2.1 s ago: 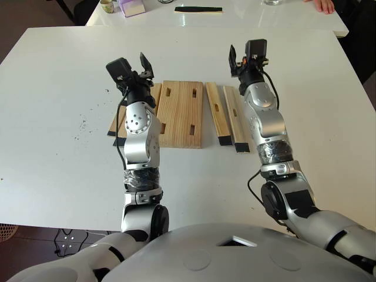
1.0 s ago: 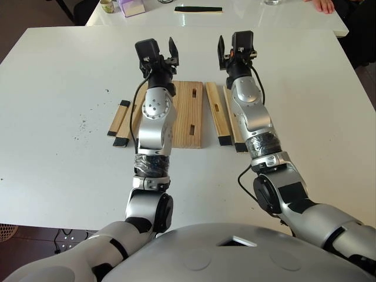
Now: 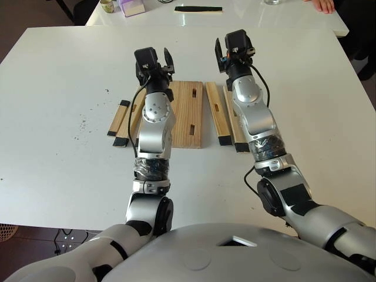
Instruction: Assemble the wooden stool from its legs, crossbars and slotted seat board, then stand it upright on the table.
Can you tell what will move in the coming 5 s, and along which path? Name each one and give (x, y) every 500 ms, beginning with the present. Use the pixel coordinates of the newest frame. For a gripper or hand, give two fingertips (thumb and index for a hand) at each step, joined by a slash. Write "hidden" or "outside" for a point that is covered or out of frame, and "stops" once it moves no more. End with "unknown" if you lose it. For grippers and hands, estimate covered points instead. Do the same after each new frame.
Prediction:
short wooden crossbar with two black ends: (119, 118) (119, 118) (119, 118) (117, 121) (115, 123) (110, 123) (109, 123) (126, 93) (166, 19) (185, 35) (203, 52)
left gripper: (140, 53)/(165, 48) (121, 78)/(142, 74) (102, 116)/(119, 118) (103, 121)/(117, 123) (105, 125)/(116, 128) (99, 128)/(111, 131) (99, 133)/(112, 136) (115, 105)/(127, 109) (155, 34)/(170, 41) (169, 53)/(181, 63) (183, 72)/(193, 85)
right gripper: (217, 38)/(243, 35) (222, 42)/(247, 39) (235, 45)/(260, 45) (236, 45)/(261, 45) (236, 45)/(261, 45) (237, 46)/(262, 46) (237, 48)/(263, 48) (237, 48)/(263, 48) outside outside (209, 22)/(203, 11)
human hand: (304, 1)/(320, 11) (306, 2)/(319, 11) (314, 6)/(323, 11) outside outside outside outside (361, 34)/(360, 48) outside outside outside

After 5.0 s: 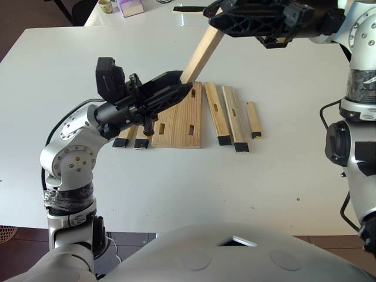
short wooden crossbar with two black ends: (203, 52) (217, 62) (244, 98) (241, 98) (239, 100) (238, 102) stops
left gripper: (183, 72)/(193, 85) (175, 62)/(185, 69) (144, 60)/(156, 55) (143, 64)/(154, 59) (145, 67)/(157, 62) (147, 69)/(159, 64) (148, 71)/(160, 67) (149, 72)/(161, 67) (150, 70)/(161, 66) (151, 70)/(163, 66) (152, 67)/(164, 63)
right gripper: (209, 22)/(203, 11) (219, 44)/(217, 33) (239, 102)/(237, 92) (236, 101)/(234, 90) (234, 103)/(233, 92) (233, 104)/(232, 93) (232, 103)/(231, 93) (232, 105)/(231, 95) (233, 109)/(234, 96) (251, 85)/(255, 70) (237, 69)/(247, 55)

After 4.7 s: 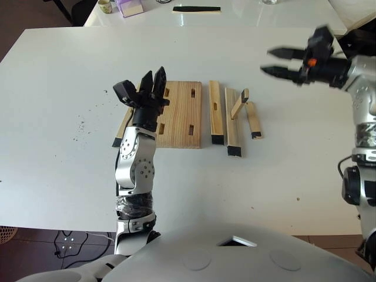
short wooden crossbar with two black ends: (240, 104) (240, 104) (239, 105) (236, 103) (235, 103) (234, 103) (234, 104) (234, 104) (236, 101) (239, 74) hidden
slotted wooden seat board: (179, 115) (179, 115) (179, 115) (179, 115) (179, 115) (179, 115) (179, 115) (179, 115) (177, 116) (172, 118) (172, 118)
slotted wooden leg: (216, 113) (216, 113) (216, 113) (216, 113) (216, 113) (216, 113) (215, 113) (212, 113) (207, 114) (200, 115) (200, 115)
pale slotted wooden leg: (233, 122) (233, 122) (233, 122) (233, 122) (232, 122) (231, 122) (231, 122) (232, 122) (234, 119) (236, 98) (235, 28)
left gripper: (151, 70)/(163, 66) (153, 65)/(165, 61) (153, 67)/(165, 63) (149, 69)/(160, 65) (147, 78)/(158, 74) (147, 84)/(157, 79) (148, 85)/(158, 81) (148, 86)/(159, 82) (147, 86)/(158, 82) (141, 82)/(152, 77) (140, 41)/(152, 33)
right gripper: (260, 68)/(267, 52) (222, 69)/(233, 58) (220, 69)/(231, 59) (223, 47)/(236, 34) (225, 111)/(234, 94) (225, 143)/(235, 126) (226, 136)/(239, 122) (230, 139)/(244, 126) (233, 139)/(246, 126) (239, 115)/(251, 107) (242, 42)/(257, 36)

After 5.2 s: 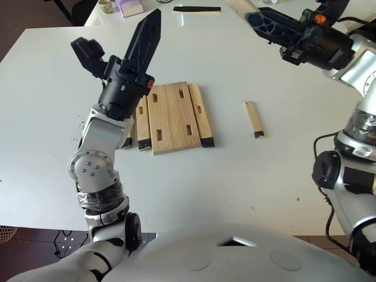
short wooden crossbar with two black ends: hidden (216, 1) (215, 7) (212, 16) (192, 49) (172, 81) (165, 106) (177, 118) (184, 123) stops
slotted wooden seat board: (172, 118) (172, 118) (172, 118) (172, 118) (172, 118) (172, 118) (175, 119) (182, 122) (187, 124) stops
slotted wooden leg: (200, 115) (200, 115) (200, 115) (200, 115) (200, 115) (200, 115) (203, 115) (210, 116) (214, 116) stops
pale slotted wooden leg: (234, 1) (197, 27) (183, 41) (180, 49) (157, 70) (135, 91) (126, 108) (137, 117) (145, 122) (145, 125) (145, 125)
left gripper: (147, 19)/(159, 9) (162, 25)/(180, 16) (170, 30)/(188, 22) (162, 32)/(179, 26) (149, 55)/(161, 57) (135, 78)/(144, 88) (133, 96)/(139, 112) (147, 108)/(151, 125) (156, 113)/(159, 131) (143, 127)/(148, 149) (107, 118)/(123, 125)
right gripper: (246, 15)/(259, 8) (251, 59)/(256, 41) (245, 74)/(249, 57) (245, 78)/(249, 61) (248, 80)/(255, 64) (250, 83)/(261, 67) (251, 86)/(263, 71) (249, 91)/(261, 77) (246, 94)/(258, 81) (253, 96)/(266, 85) (253, 94)/(267, 84)

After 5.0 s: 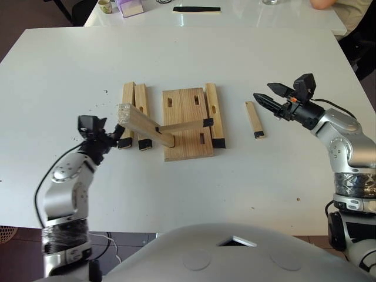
slotted wooden leg: (127, 115) (127, 115) (124, 105) (113, 52) (101, 0) (178, 21) (208, 32) (219, 49) (228, 67) (238, 85) (232, 99)
pale slotted wooden leg: (145, 125) (145, 125) (145, 125) (144, 125) (144, 125) (144, 125) (144, 125) (143, 122) (141, 119) (139, 116) (139, 116)
left gripper: (107, 118)/(123, 125) (114, 127)/(129, 129) (116, 123)/(132, 121) (102, 65)/(123, 60) (88, 8)/(114, 0) (145, 50)/(170, 70) (164, 68)/(186, 94) (128, 50)/(149, 69) (80, 25)/(100, 35) (32, 0)/(52, 0) (71, 21)/(84, 18)
right gripper: (253, 94)/(267, 84) (250, 94)/(263, 85) (247, 94)/(261, 85) outside outside outside outside outside outside (231, 79)/(233, 63) (224, 93)/(226, 77)

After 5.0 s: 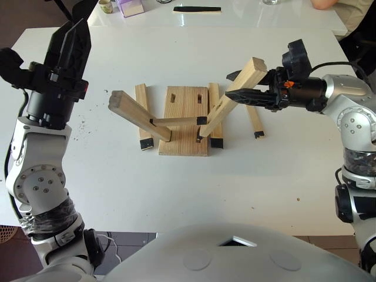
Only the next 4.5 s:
short wooden crossbar with two black ends: (179, 122) (179, 119) (178, 115) (177, 112) (178, 110) (177, 109) (175, 108) (173, 106) (174, 102) (176, 101)
slotted wooden leg: (232, 99) (229, 102) (222, 105) (215, 106) (215, 103) (212, 102) (210, 101) (207, 100) (207, 96) (209, 95)
slotted wooden seat board: (185, 121) (185, 119) (184, 117) (183, 114) (184, 113) (183, 112) (183, 111) (182, 110) (183, 107) (184, 106)
pale slotted wooden leg: (139, 116) (140, 113) (139, 110) (139, 107) (141, 105) (140, 104) (138, 103) (136, 101) (137, 93) (140, 92)
left gripper: (71, 21)/(84, 18) (77, 29)/(91, 27) (89, 41)/(104, 40) (109, 55)/(126, 57) (136, 70)/(155, 76) (152, 76)/(168, 81) (164, 79)/(178, 83) (176, 82)/(187, 86) (185, 92)/(193, 93) outside
right gripper: (224, 93)/(226, 77) (222, 97)/(225, 81) (214, 104)/(216, 87) (206, 109)/(208, 90) (204, 105)/(206, 88) (202, 104)/(204, 87) (199, 104)/(201, 86) (197, 103)/(199, 86) (196, 99)/(199, 82) (198, 98)/(201, 82)

